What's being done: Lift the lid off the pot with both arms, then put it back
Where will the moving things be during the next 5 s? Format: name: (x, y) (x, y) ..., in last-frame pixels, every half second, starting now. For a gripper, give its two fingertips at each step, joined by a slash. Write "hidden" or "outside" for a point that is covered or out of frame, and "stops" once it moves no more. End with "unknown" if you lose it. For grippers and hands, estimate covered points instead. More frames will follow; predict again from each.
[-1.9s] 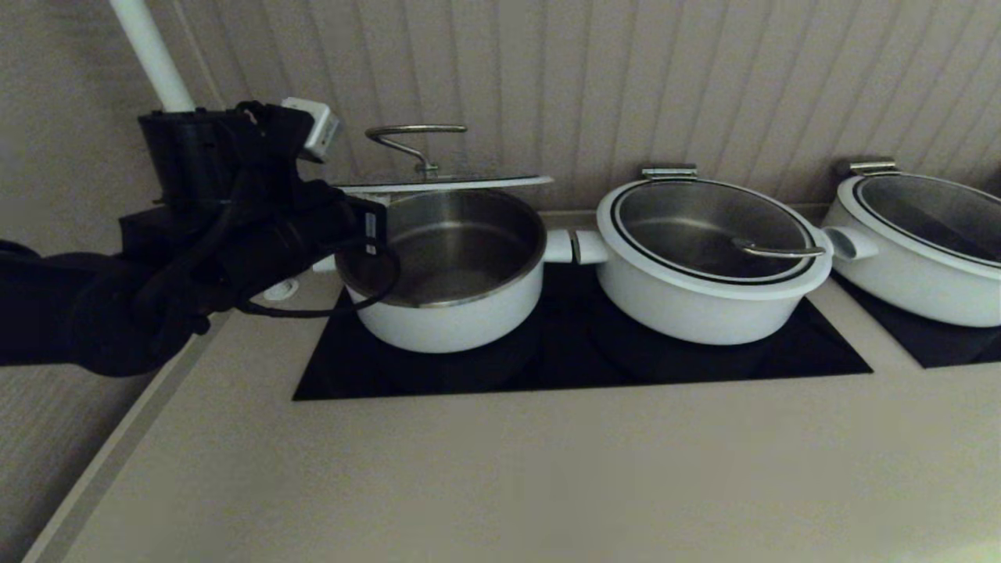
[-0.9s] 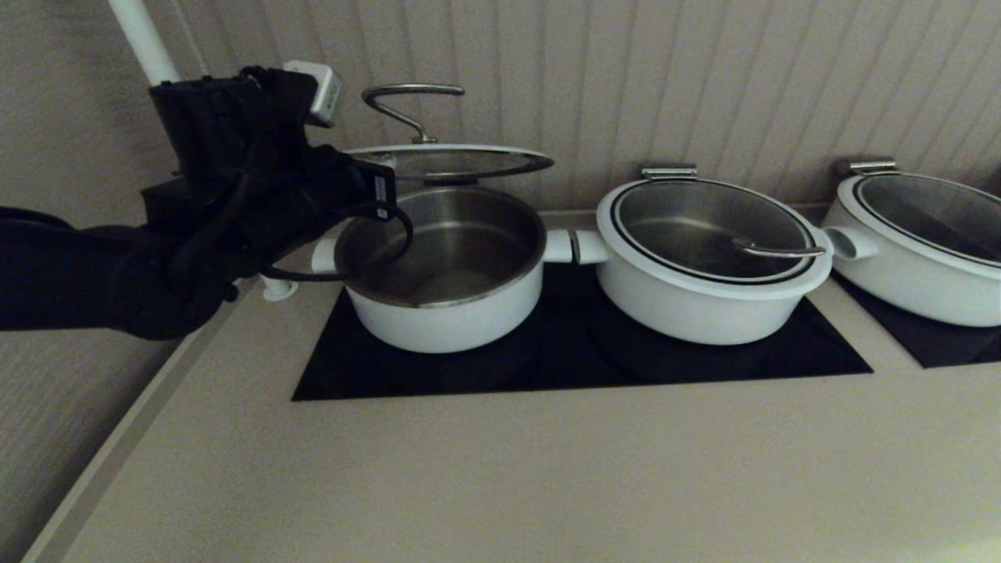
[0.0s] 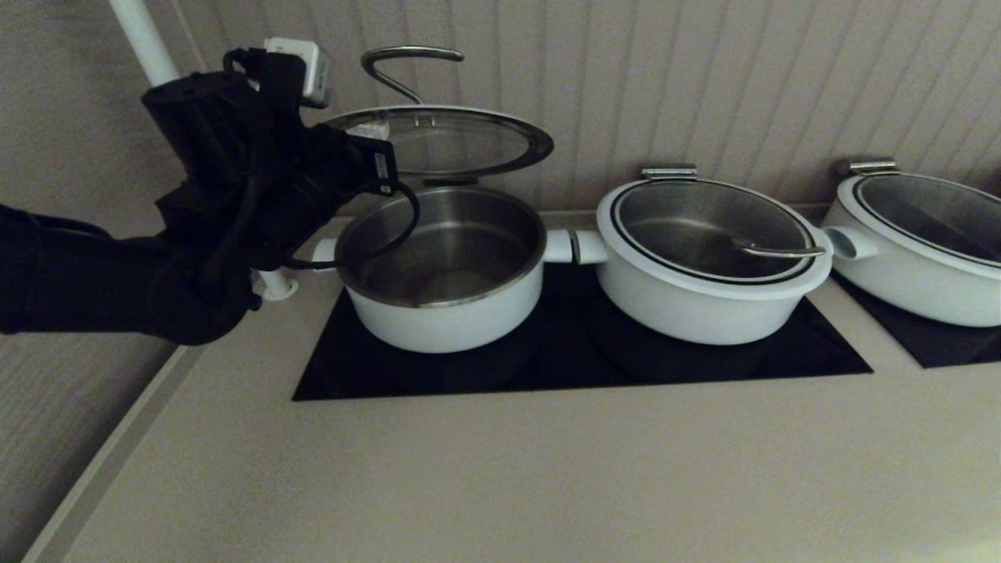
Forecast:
glass pot lid with metal handle: (433, 139) (432, 133) (430, 127) (429, 120) (427, 112) stops
robot's left gripper: (380, 122)/(383, 123) (380, 112)/(383, 112) (383, 105)/(386, 105) (380, 82)/(383, 82) (361, 61)/(364, 61) (359, 59)/(362, 59) (360, 67)/(363, 67) (356, 77)/(359, 77) (355, 97)/(358, 98) (348, 107)/(351, 108) (329, 105)/(332, 105)

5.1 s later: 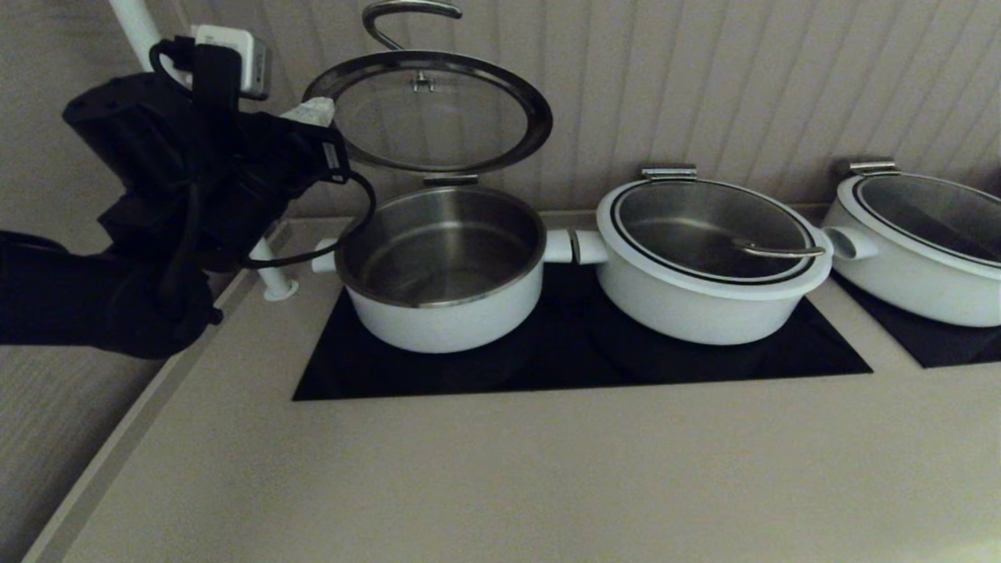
glass pot lid with metal handle: (427, 109) (427, 109) (427, 109) (427, 109) (427, 109) (427, 109) (428, 114) (430, 120) (432, 129) (437, 166) (440, 213)
robot's left gripper: (327, 103)/(330, 103) (312, 81)/(315, 81) (312, 47)/(315, 48) (320, 11)/(323, 11) (332, 18)/(335, 19) (340, 35)/(343, 36) (347, 46)/(350, 47) (351, 64)/(354, 64) (353, 89)/(356, 90) (354, 105)/(357, 106) (351, 118)/(353, 119)

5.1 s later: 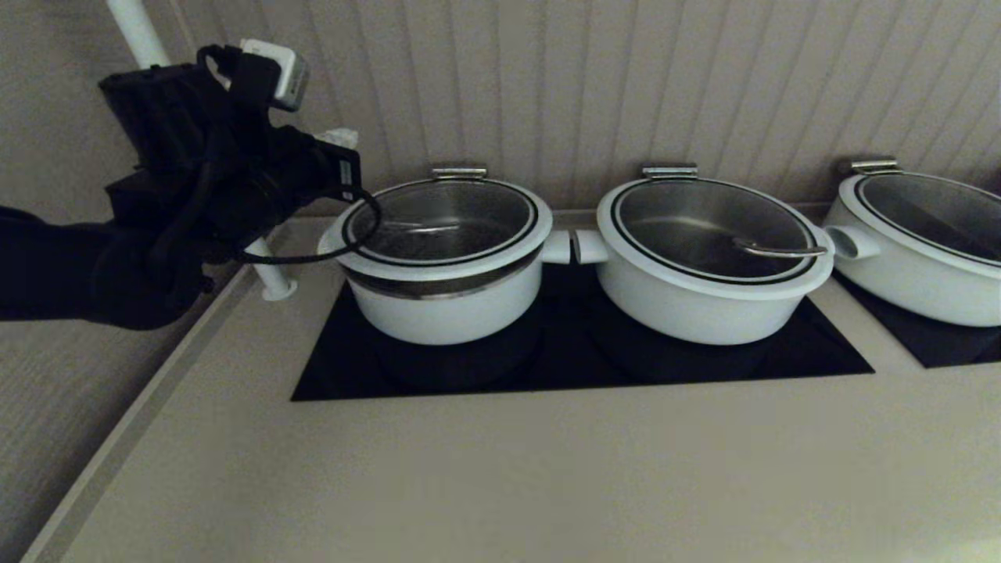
robot's left gripper: (351, 132)/(354, 133) (355, 187)/(357, 187) (358, 214)/(360, 214) (370, 236)/(372, 237) (376, 243)/(378, 243) (380, 257)/(382, 258) (381, 265)/(383, 266) (371, 264)/(373, 265) (355, 266)/(358, 267) (346, 246)/(349, 247) (327, 203)/(330, 204)

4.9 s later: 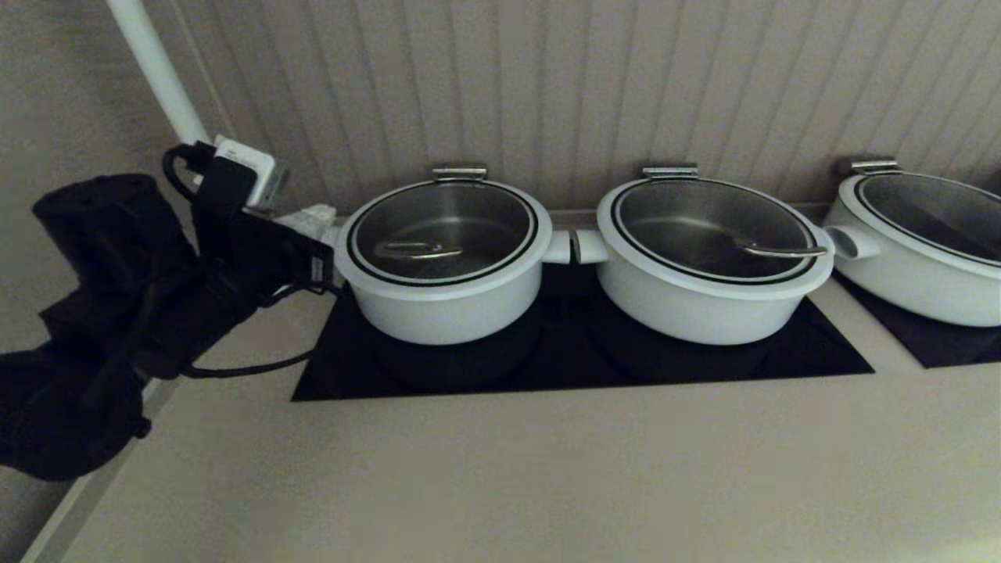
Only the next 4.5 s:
robot's left gripper: (331, 211)/(334, 212) (279, 155)/(282, 156) (136, 243)/(141, 245) (36, 495)/(41, 496) outside outside stops

